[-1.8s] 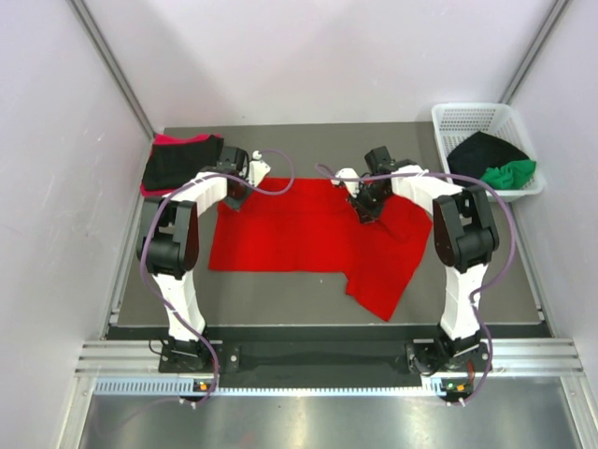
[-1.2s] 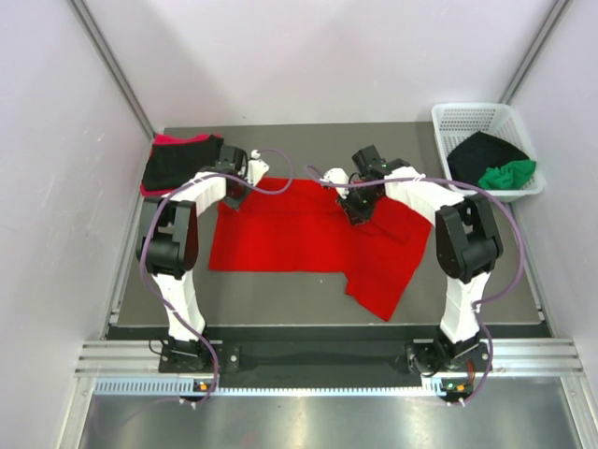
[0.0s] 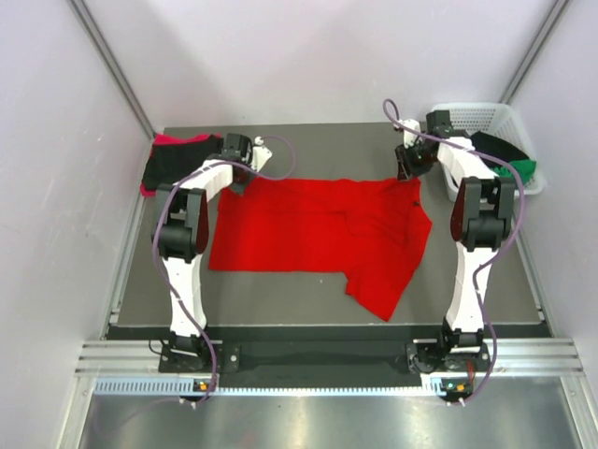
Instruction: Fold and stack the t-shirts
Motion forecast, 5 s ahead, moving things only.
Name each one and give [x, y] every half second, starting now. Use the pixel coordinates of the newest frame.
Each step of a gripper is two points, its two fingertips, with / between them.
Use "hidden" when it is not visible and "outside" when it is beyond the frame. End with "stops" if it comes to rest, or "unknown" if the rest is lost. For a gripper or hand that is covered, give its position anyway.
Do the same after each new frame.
red t-shirt: [327, 234] [327, 234] [330, 226] [331, 223] stops
robot's left gripper: [236, 188]/[239, 190] [234, 185]/[237, 188] [232, 174]/[235, 177] [230, 161]/[235, 165] [212, 145]/[228, 155] [220, 208]/[233, 218] [218, 207]/[231, 217] [217, 207]/[229, 217] [215, 204]/[227, 215] [214, 232]/[220, 247] [220, 254]/[226, 269]
robot's right gripper: [399, 180]/[405, 177] [408, 186]/[413, 183] [407, 173]/[414, 169] [405, 166]/[417, 160] [403, 205]/[409, 189] [408, 297]/[401, 279] [400, 302]/[392, 287] [399, 302]/[394, 293] [397, 298]/[397, 298] [400, 284]/[400, 284] [398, 279]/[398, 279]

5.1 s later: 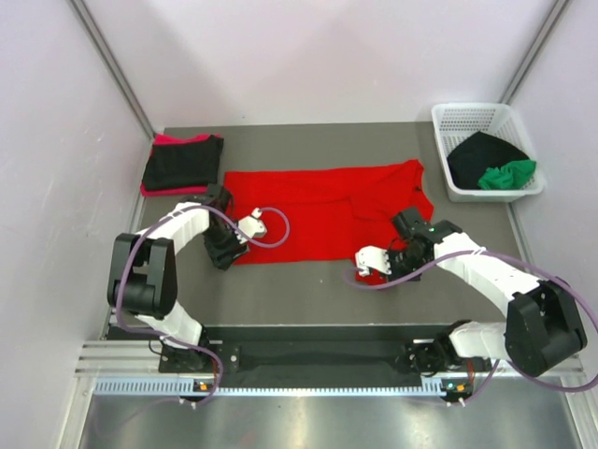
red t-shirt: [329, 219] [329, 219] [329, 218] [327, 212] [326, 207] [326, 202] [326, 199] stops
robot's left gripper: [220, 256]/[226, 270] [218, 259]/[221, 267] [219, 265]/[219, 265] [222, 245]/[222, 245] [216, 230]/[216, 230] [219, 213]/[219, 213] [221, 205]/[221, 205] [220, 206]/[220, 206] [213, 182]/[221, 191] [241, 217]/[243, 218] [240, 219]/[241, 220]
robot's right gripper: [398, 278]/[398, 278] [398, 279]/[398, 279] [401, 278]/[401, 278] [413, 236]/[413, 236] [418, 207]/[418, 207] [406, 179]/[406, 179] [402, 172]/[402, 172] [400, 166]/[400, 166] [397, 168]/[405, 158] [389, 210]/[392, 206] [380, 211]/[382, 206]

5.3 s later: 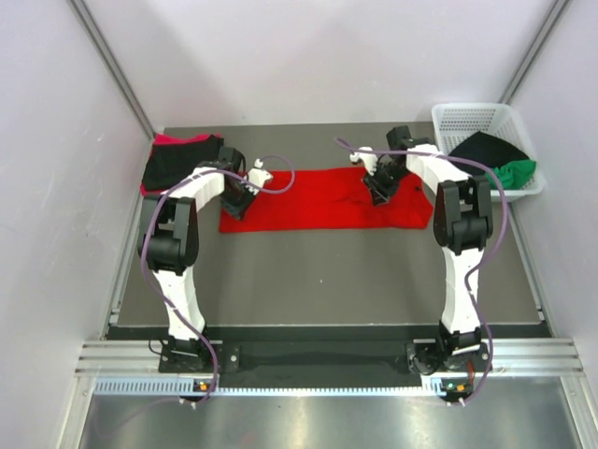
robot's left gripper: [240, 219]/[241, 220] [238, 218]/[240, 221] [231, 224]/[234, 228] [230, 219]/[234, 223] [230, 218]/[233, 222] [230, 218]/[233, 221] [229, 217]/[232, 221] [227, 216]/[231, 220] [220, 203]/[227, 212] [222, 221]/[227, 234] [225, 226]/[225, 228]
robot's right gripper: [374, 205]/[377, 200] [367, 168]/[375, 160] [433, 212]/[441, 208] [420, 227]/[426, 222] [413, 233]/[419, 227] [418, 227]/[420, 224] [420, 226]/[420, 226] [425, 226]/[425, 226] [422, 213]/[433, 204] [412, 207]/[422, 197] [419, 208]/[430, 196]

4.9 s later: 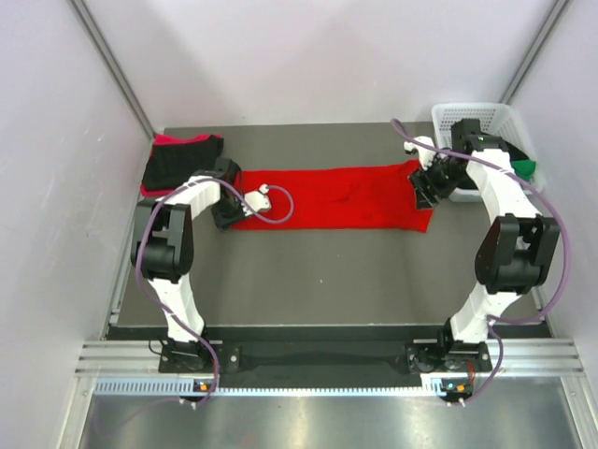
red t-shirt: [326, 197] [328, 202] [326, 218] [326, 236] [325, 244] [324, 240] [324, 236] [325, 234] stops
robot's left gripper: [225, 226]/[226, 229] [227, 243]/[227, 243] [253, 286]/[253, 286] [264, 309]/[264, 309] [282, 323]/[282, 323] [297, 320]/[297, 320] [314, 311]/[315, 326] [318, 244]/[321, 260] [275, 242]/[277, 245] [281, 253]/[281, 253] [280, 268]/[280, 268]
robot's right gripper: [418, 207]/[429, 196] [425, 201]/[437, 190] [398, 195]/[410, 187] [386, 188]/[398, 180] [374, 179]/[387, 167] [362, 162]/[376, 147] [354, 153]/[369, 135] [371, 157]/[393, 138] [381, 189]/[392, 183] [390, 190]/[397, 187] [385, 177]/[393, 173]

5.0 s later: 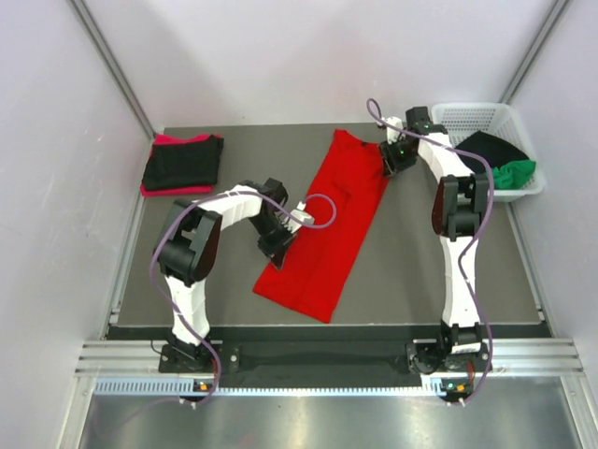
red t-shirt: [325, 229] [326, 226] [325, 229] [325, 230] [325, 231] [325, 231] [325, 231] [325, 231] [327, 225] [328, 205] [328, 197]
robot's left gripper: [280, 269]/[280, 269] [294, 284]/[294, 284] [310, 302]/[310, 302] [314, 303]/[316, 308] [282, 248]/[300, 252] [265, 311]/[284, 305] [272, 312]/[286, 307] [281, 310]/[284, 308] [290, 281]/[290, 281] [297, 223]/[297, 223] [294, 216]/[294, 216]
robot's right gripper: [385, 176]/[392, 172] [375, 168]/[383, 163] [362, 165]/[372, 158] [364, 170]/[372, 164] [365, 222]/[379, 223] [356, 300]/[373, 307] [352, 311]/[364, 315] [351, 312]/[359, 315] [358, 301]/[358, 301] [359, 234]/[359, 234] [360, 222]/[360, 222]

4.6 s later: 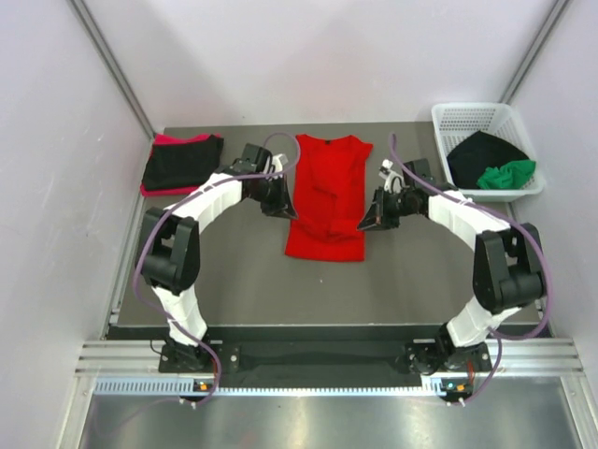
red t-shirt: [328, 199] [328, 196] [329, 195] [329, 195] [329, 195] [329, 195] [329, 192] [331, 182] [331, 192] [332, 181] [331, 176]
robot's left gripper: [296, 217]/[296, 217] [296, 213]/[296, 213] [287, 198]/[297, 197] [277, 249]/[293, 241] [285, 251]/[298, 241] [288, 250]/[297, 243] [294, 247]/[294, 247] [294, 218]/[294, 218] [293, 236]/[293, 236] [298, 183]/[298, 183] [282, 154]/[298, 152]
robot's right gripper: [359, 228]/[359, 228] [359, 220]/[359, 220] [360, 207]/[372, 210] [363, 258]/[375, 264] [356, 253]/[367, 260] [354, 247]/[362, 252] [358, 249]/[358, 249] [367, 216]/[367, 216] [372, 236]/[372, 236] [367, 180]/[367, 180] [351, 140]/[364, 143]

